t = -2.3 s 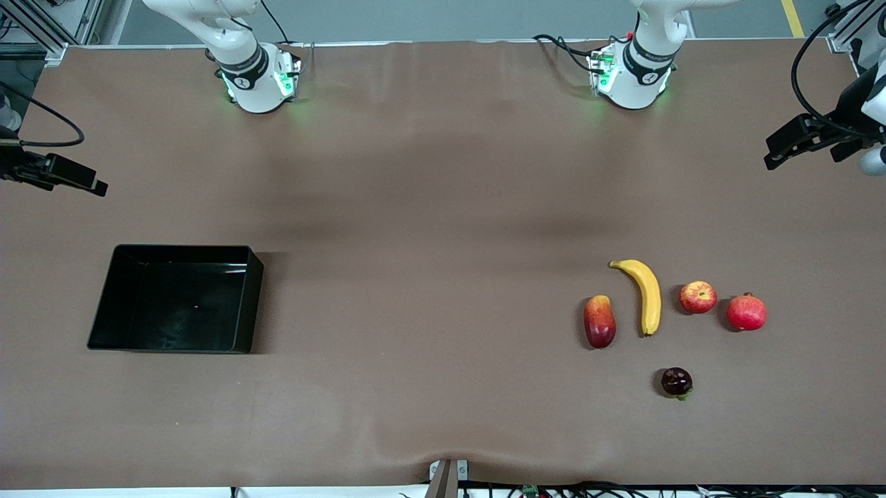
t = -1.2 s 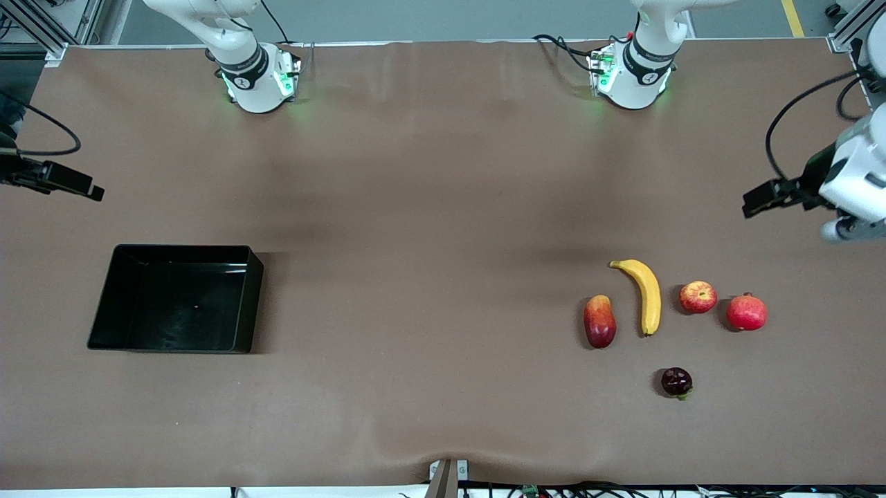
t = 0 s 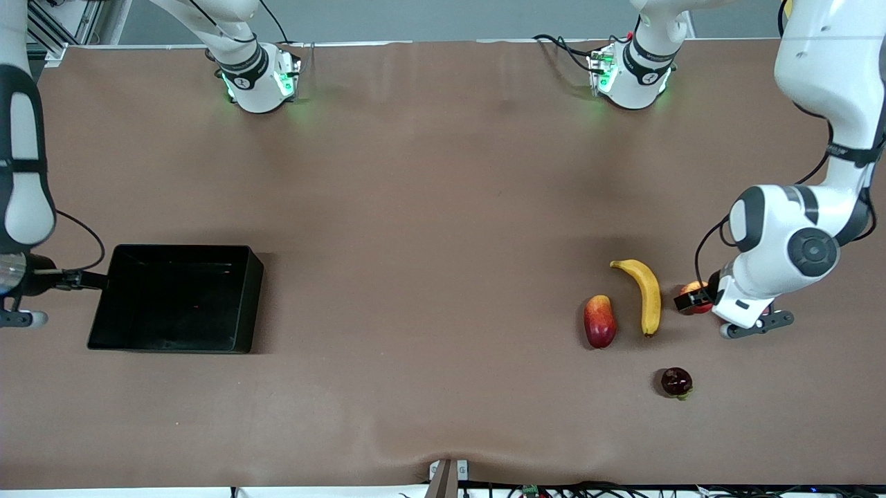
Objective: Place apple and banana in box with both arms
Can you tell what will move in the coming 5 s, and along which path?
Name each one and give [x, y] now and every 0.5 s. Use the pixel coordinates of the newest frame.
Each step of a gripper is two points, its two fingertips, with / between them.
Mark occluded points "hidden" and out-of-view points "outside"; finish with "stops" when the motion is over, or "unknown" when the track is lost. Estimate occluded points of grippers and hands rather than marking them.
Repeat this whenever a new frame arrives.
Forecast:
black box: [177, 299] [177, 299] [177, 299] [179, 295] [203, 296] [308, 292] [392, 285] [440, 272] [464, 260] stops
red-yellow apple: [698, 297] [698, 297] [698, 297] [696, 294] [668, 281] [597, 261] hidden hidden hidden hidden hidden
robot's left gripper: [681, 306]/[718, 295] [686, 305]/[722, 294] [681, 302]/[715, 291] [683, 303]/[711, 294] [655, 283]/[686, 273] [569, 262]/[599, 250] [544, 258]/[573, 245] [547, 263]/[577, 248] [523, 254]/[550, 236] [497, 249]/[521, 229] [488, 263]/[511, 245]
robot's right gripper: [70, 286]/[110, 287] [88, 301]/[126, 297] [101, 299]/[129, 296] [112, 298]/[114, 298] [125, 306]/[127, 306] [239, 293]/[241, 293] [322, 274]/[324, 275] [371, 260]/[373, 260] [398, 248]/[400, 249] [391, 245]/[411, 248] [374, 246]/[410, 251]

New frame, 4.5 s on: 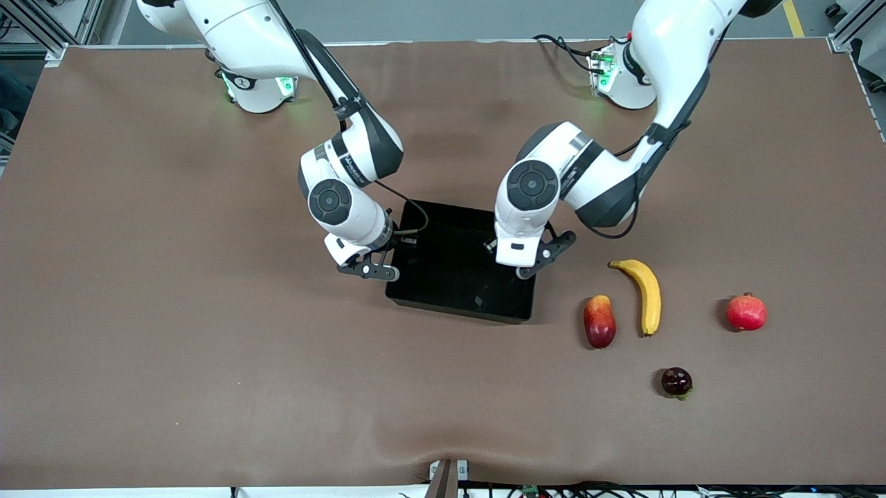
yellow banana: [644, 292] [644, 292] [644, 292] [644, 292] [644, 292] [644, 292] [644, 292] [644, 292] [646, 291] [637, 281] [569, 259]
robot's left gripper: [499, 248]/[523, 229] [488, 263]/[511, 244] [479, 268]/[501, 251] [482, 281]/[512, 259] [549, 282]/[587, 260] [613, 282]/[654, 266] [652, 294]/[688, 283] [632, 291]/[661, 283] [639, 291]/[659, 286] [633, 282]/[649, 279] [563, 258]/[579, 253]
robot's right gripper: [392, 246]/[410, 248] [376, 246]/[412, 251] [332, 257]/[368, 267] [275, 262]/[312, 268] [164, 237]/[201, 239] [91, 184]/[136, 186] [68, 161]/[116, 167] [48, 156]/[100, 164] [48, 165]/[101, 172] stops

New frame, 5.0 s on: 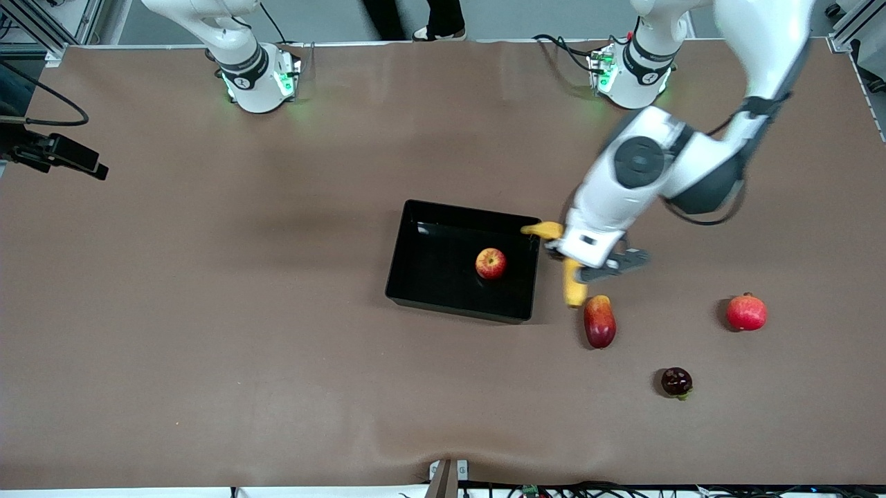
yellow banana: [565, 257] [515, 251] [465, 245] [449, 246] [446, 249] stops
robot's left gripper: [556, 257]/[573, 252] [471, 241]/[486, 236] [454, 239]/[469, 233] [441, 247]/[455, 241] [435, 253]/[460, 244] [481, 282]/[517, 265] [594, 288]/[637, 272] [706, 262]/[759, 249] [762, 220]/[826, 216] [772, 178]/[835, 174] [770, 164]/[832, 160]

